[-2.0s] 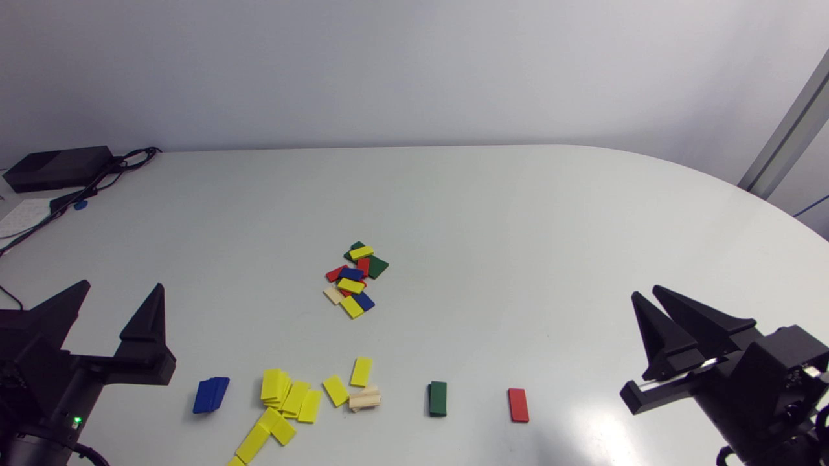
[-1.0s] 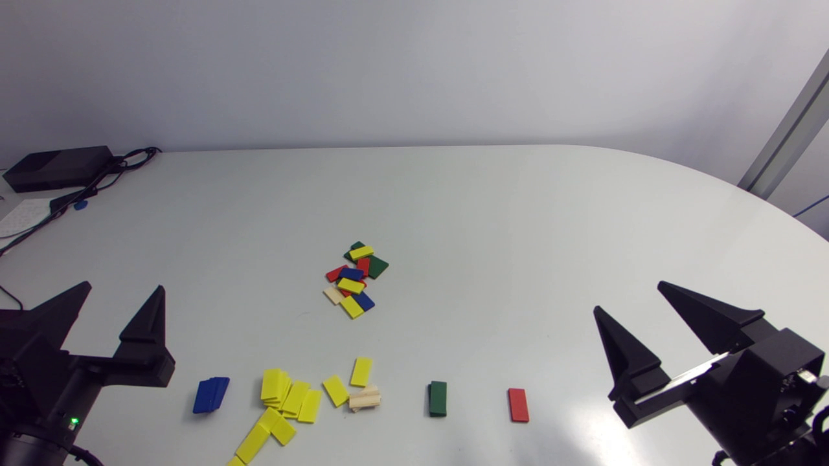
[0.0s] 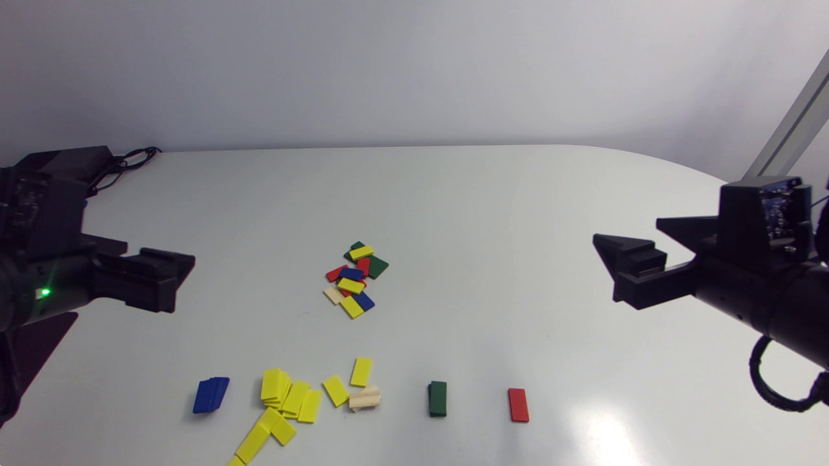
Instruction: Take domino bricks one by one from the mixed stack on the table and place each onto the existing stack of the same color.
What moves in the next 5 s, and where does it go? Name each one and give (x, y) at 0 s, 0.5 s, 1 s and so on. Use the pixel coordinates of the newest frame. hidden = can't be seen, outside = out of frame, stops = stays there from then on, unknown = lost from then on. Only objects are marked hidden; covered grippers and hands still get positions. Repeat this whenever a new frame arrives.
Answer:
yellow domino brick: (253, 443) (253, 443) (253, 443) (253, 443) (253, 443) (253, 443) (253, 443) (253, 443) hidden (259, 393) (277, 391)
yellow domino brick: (272, 383) (272, 383) (272, 383) (272, 383) (272, 383) (272, 383) (272, 383) (272, 383) (272, 383) (278, 369) (306, 362)
robot's left gripper: (151, 262) (200, 328) (210, 382) (222, 422) (238, 437) (252, 437) (256, 433) (256, 435) (251, 441) (264, 384) (282, 377)
robot's right gripper: (633, 239) (599, 281) (603, 304) (607, 297) stops

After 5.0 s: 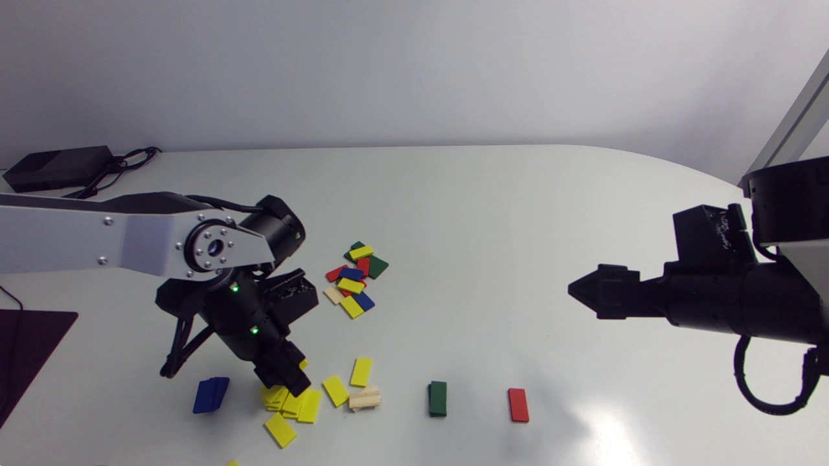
yellow domino brick: (277, 391) (282, 399) (282, 400) (279, 429) (277, 440) stops
robot's left gripper: (282, 377) (290, 389) (290, 389) (286, 388) (276, 375) (299, 360) (302, 358) (309, 356) (311, 352) (307, 334) (300, 354)

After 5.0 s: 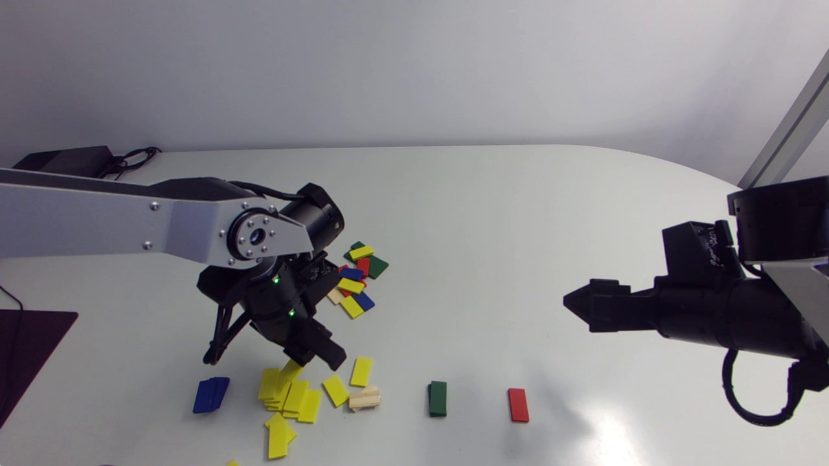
yellow domino brick: (291, 369) (294, 390) stops
yellow domino brick: (361, 371) (361, 371) (361, 371) (361, 371) (361, 372) (359, 373) (336, 371) (314, 369) (296, 370) (295, 381) (293, 391)
robot's left gripper: (300, 354) (302, 379) (301, 382) (311, 363) (354, 363) (361, 371) (362, 365) (342, 337) (300, 371) (294, 386) (296, 386)

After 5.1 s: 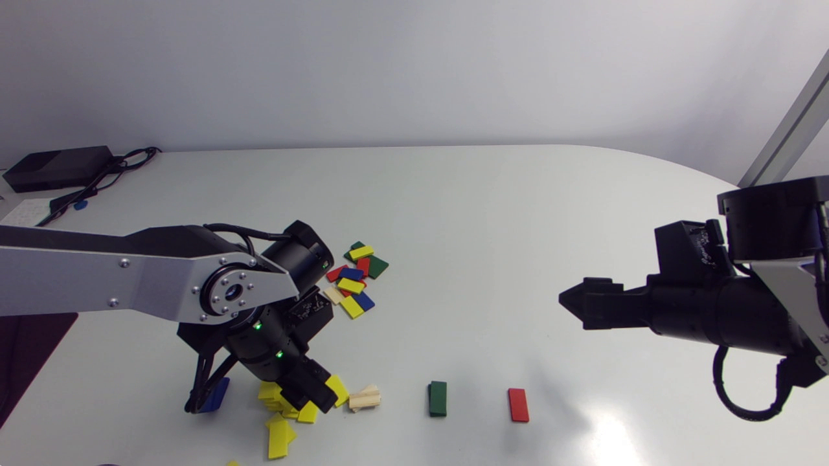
yellow domino brick: (335, 391) hidden hidden hidden hidden hidden hidden (328, 393) (330, 393) (325, 393) (319, 394)
robot's left gripper: (297, 387) (325, 385) (330, 385) (331, 387) (331, 391) (334, 391) (320, 373) (323, 393) (327, 398) (323, 398) (320, 396)

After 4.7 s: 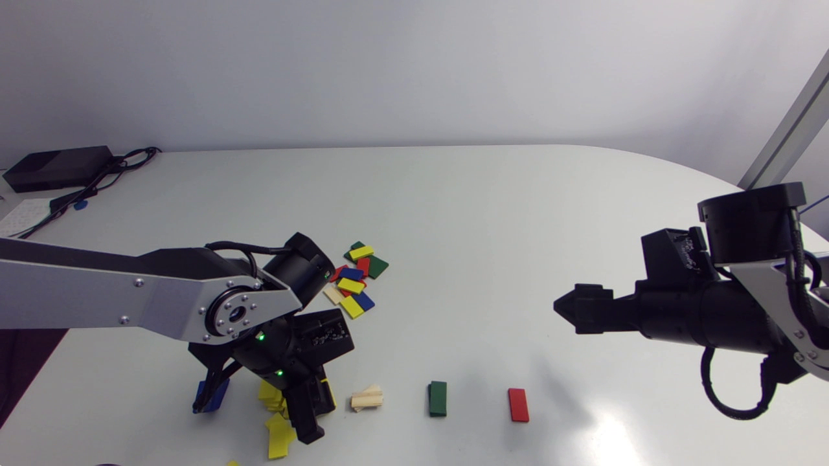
robot's left gripper: (321, 396) (316, 399) (307, 400) (314, 399) (306, 399) (301, 408) (306, 405) (308, 404) (306, 364) (256, 344) (237, 376)

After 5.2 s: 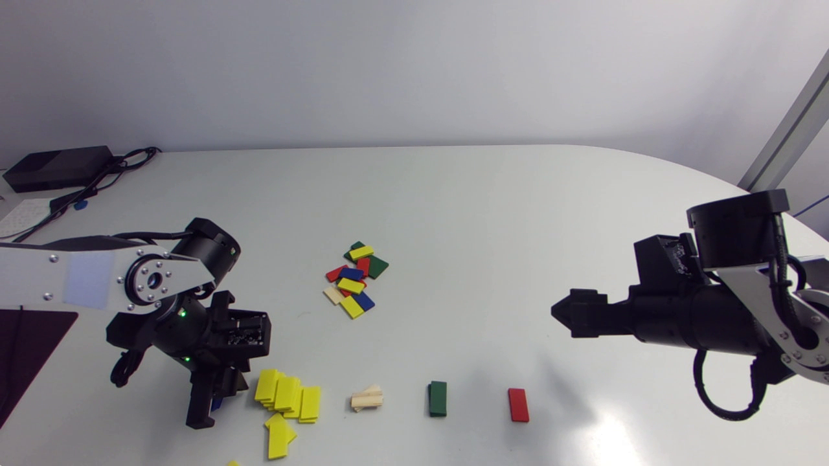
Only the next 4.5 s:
robot's left gripper: (240, 381) (249, 386) (256, 388) (262, 390) (245, 384) (208, 433) (212, 453) outside outside outside

